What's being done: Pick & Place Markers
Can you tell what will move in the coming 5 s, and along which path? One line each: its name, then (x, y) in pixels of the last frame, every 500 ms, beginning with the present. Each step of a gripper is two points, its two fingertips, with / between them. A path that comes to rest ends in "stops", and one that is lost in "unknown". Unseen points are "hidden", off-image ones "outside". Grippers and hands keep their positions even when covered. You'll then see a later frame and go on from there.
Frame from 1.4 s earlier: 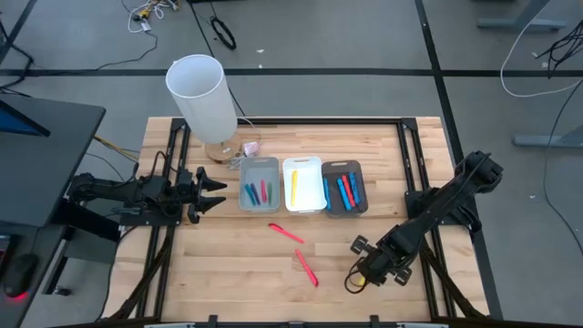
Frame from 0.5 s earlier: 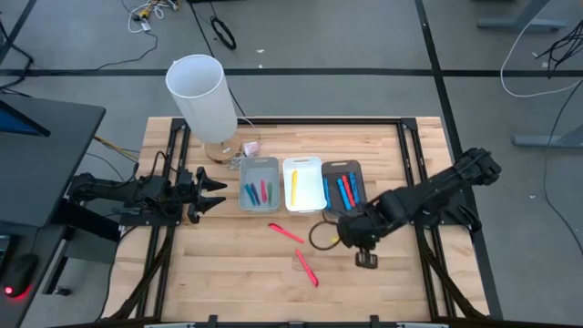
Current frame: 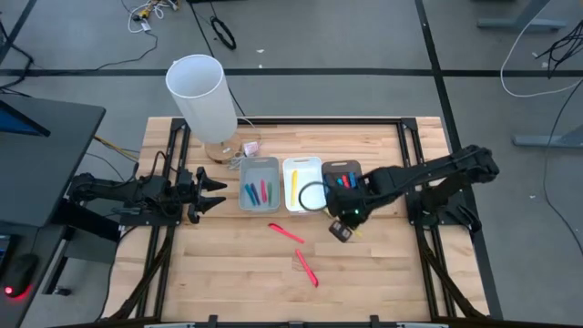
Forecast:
yellow marker: (347, 221) (333, 208) (319, 195) (305, 181) (302, 184) (299, 186) (300, 188) (300, 188) (300, 188) hidden (300, 188)
robot's right gripper: (345, 226)/(346, 226) (327, 198)/(328, 198) (313, 177)/(313, 177) (307, 184)/(307, 184) (302, 190)/(303, 190) (298, 190)/(299, 190) (295, 191)/(303, 191) (295, 189)/(305, 187) (293, 187)/(303, 184) (294, 203)/(303, 197) (297, 229)/(304, 219)

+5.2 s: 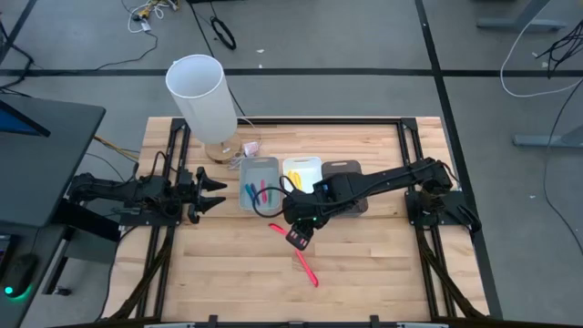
robot's right gripper: (298, 232)/(305, 222) (293, 232)/(300, 222) (291, 238)/(297, 228) (291, 237)/(297, 226) (292, 242)/(296, 232) (294, 238)/(298, 229) (294, 238)/(295, 234) (296, 237)/(297, 236) (302, 235)/(302, 234) (306, 229)/(307, 228) (307, 221)/(308, 221)

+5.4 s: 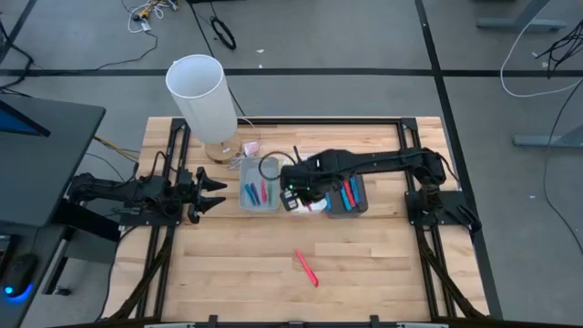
pink marker: (302, 194) (308, 176) (304, 178) (304, 183) (304, 188) stops
robot's right gripper: (305, 202)/(306, 202) (309, 184)/(309, 184) (303, 185)/(304, 185) (307, 191)/(308, 191) (305, 196)/(306, 196) (301, 197)/(309, 196) (300, 194)/(312, 192) (298, 193)/(309, 192) (295, 186)/(307, 185) (282, 192)/(294, 189) (275, 222)/(286, 219)

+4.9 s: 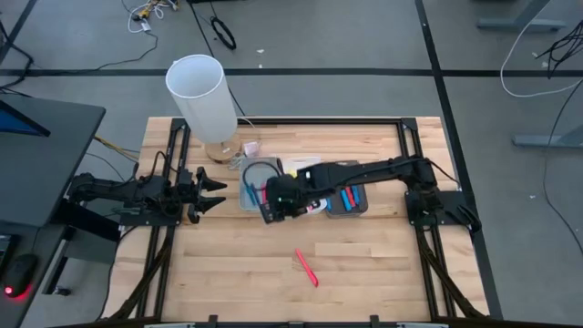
pink marker: (307, 268) (307, 268) (307, 268) (307, 268) (307, 268) (307, 268) (307, 268) (309, 266) (312, 261) (313, 251) (312, 229)
robot's right gripper: (273, 215)/(284, 213) (287, 240)/(299, 236) (295, 250)/(307, 246) (299, 263)/(310, 258) (300, 271)/(311, 265) (300, 272)/(310, 265) (304, 270)/(307, 268) (309, 266)/(310, 265) (311, 262)/(312, 261) (310, 254)/(311, 253) (314, 231)/(315, 231)

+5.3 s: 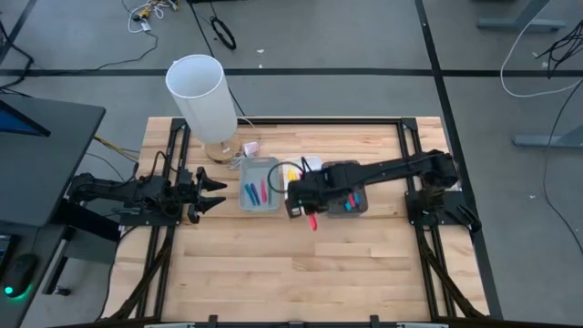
pink marker: (310, 210) (308, 189) (308, 182) (310, 183) (314, 186) (312, 190) stops
robot's right gripper: (308, 211)/(310, 211) (306, 189)/(307, 189) (309, 180)/(310, 180) (309, 185)/(310, 185) (312, 187)/(313, 187) (309, 190)/(313, 190) (303, 186)/(314, 185) (293, 175)/(309, 169) (284, 166)/(293, 148) (302, 145)/(308, 125) (332, 158)/(338, 138)

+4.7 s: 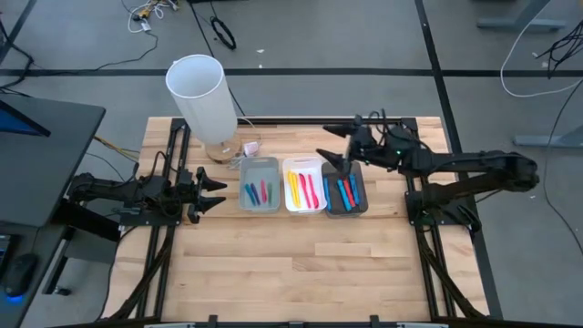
robot's right gripper: (314, 148)/(320, 127) (339, 161)/(345, 142) (354, 158)/(360, 142) (358, 160)/(366, 144) (364, 161)/(373, 147) (367, 159)/(377, 143) stops

